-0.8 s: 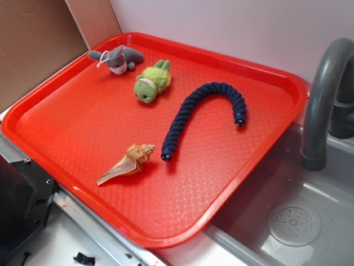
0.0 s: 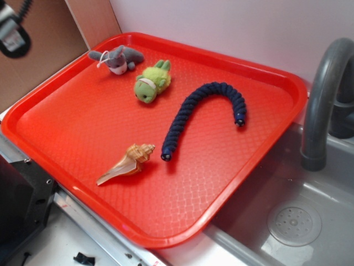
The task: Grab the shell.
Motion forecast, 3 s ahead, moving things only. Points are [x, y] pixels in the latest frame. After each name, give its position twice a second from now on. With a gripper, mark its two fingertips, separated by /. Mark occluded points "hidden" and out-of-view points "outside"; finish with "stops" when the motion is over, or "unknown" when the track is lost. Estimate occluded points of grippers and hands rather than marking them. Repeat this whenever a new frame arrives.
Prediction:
tan spiral seashell: [128, 163] [128, 163] [128, 163] [127, 166] [127, 167] [79, 101] [50, 62]
robot's right gripper: [2, 27]/[20, 44] [65, 76]/[78, 103] [112, 129]/[123, 164] [134, 157]/[139, 194] [133, 158]/[140, 185] [102, 98]/[120, 118] [25, 14]/[48, 19]

